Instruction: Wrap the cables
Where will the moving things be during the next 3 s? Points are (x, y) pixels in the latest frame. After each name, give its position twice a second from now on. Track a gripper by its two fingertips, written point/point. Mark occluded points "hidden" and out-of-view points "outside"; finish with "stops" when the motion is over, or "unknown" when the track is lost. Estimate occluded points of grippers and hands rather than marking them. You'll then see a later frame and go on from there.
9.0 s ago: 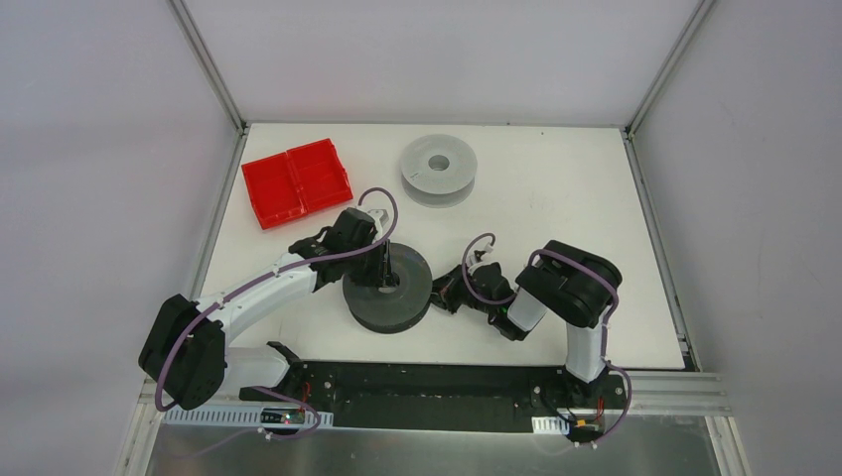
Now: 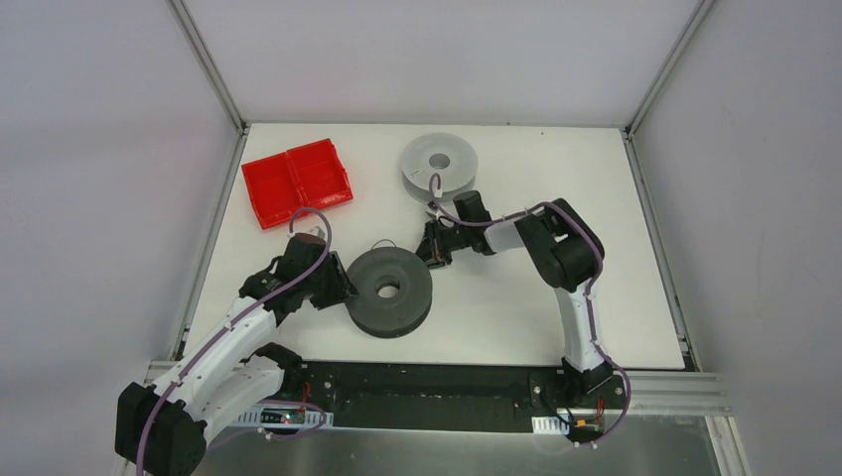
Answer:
dark grey cable spool: (388, 292) (388, 292) (388, 292) (384, 288) (368, 270) (354, 248) (351, 245)
robot's left gripper: (345, 296)/(356, 292) (341, 290)/(352, 286) (333, 276)/(345, 272) (315, 258)/(328, 252) (308, 246)/(322, 240) (304, 250)/(319, 243) (346, 228)/(367, 228)
robot's right gripper: (407, 267)/(409, 268) (434, 233)/(436, 235) (442, 275)/(446, 275) (415, 324)/(419, 323) (380, 300)/(385, 299) (387, 264)/(392, 264) (426, 245)/(439, 244)

